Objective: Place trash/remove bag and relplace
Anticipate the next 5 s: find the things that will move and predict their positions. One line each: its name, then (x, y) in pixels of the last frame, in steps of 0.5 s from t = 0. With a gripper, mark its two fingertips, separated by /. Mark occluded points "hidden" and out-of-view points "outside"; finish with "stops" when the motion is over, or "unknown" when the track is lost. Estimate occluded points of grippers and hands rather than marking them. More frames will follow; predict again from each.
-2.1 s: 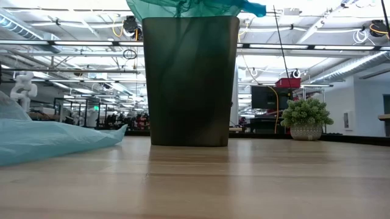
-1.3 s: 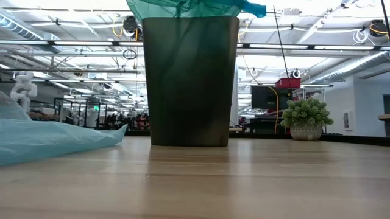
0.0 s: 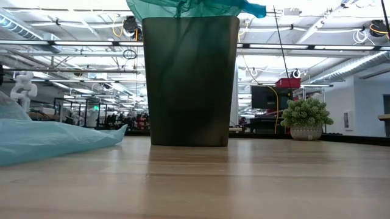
filled green trash bag: (191, 66) (191, 66) (191, 66) (191, 65) (193, 59) stops

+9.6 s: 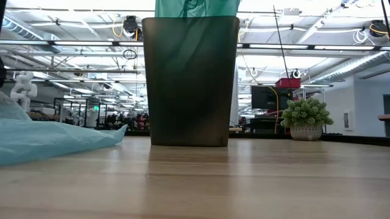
filled green trash bag: (193, 56) (194, 57) (194, 59) (194, 60) (194, 60) (194, 61) (193, 62) stops
robot's right gripper: outside outside outside outside outside outside outside outside outside outside (207, 5)/(207, 5)

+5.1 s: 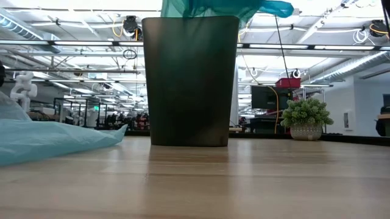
filled green trash bag: (195, 65) (195, 65) (195, 65) (195, 65) (195, 65) (195, 63) (194, 56) (194, 58) (194, 58) (194, 58) (193, 52)
robot's right gripper: (212, 4)/(212, 4) outside outside outside outside outside outside outside outside outside outside

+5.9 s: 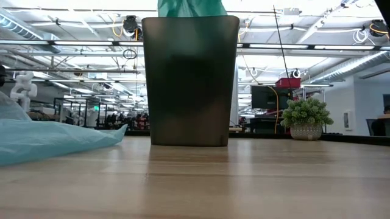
filled green trash bag: (191, 41) (192, 29) (194, 27) (193, 12) (174, 12) (152, 17) (126, 42) (122, 70) (125, 84) stops
robot's right gripper: outside outside outside outside outside outside outside (121, 31)/(121, 31) outside/(131, 15) outside (194, 13)/(194, 13)

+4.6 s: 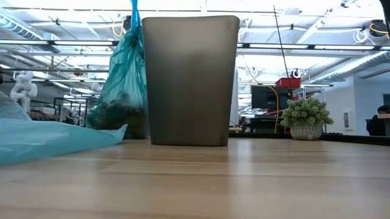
filled green trash bag: (125, 86) (125, 86) (125, 86) (125, 86) (132, 93) (138, 104) (139, 108) (139, 111) (138, 114) stops
dark gray trash bin: (190, 80) (190, 80) (190, 80) (190, 80) (212, 72) (225, 71) stops
robot's left gripper: outside outside outside outside outside outside outside (182, 41)/(182, 41) (171, 92)/(171, 92) (145, 85)/(145, 85) (114, 0)/(114, 0)
robot's right gripper: outside (198, 30)/(198, 30) (223, 20)/(223, 20) (221, 26)/(221, 26) outside outside outside outside outside outside outside

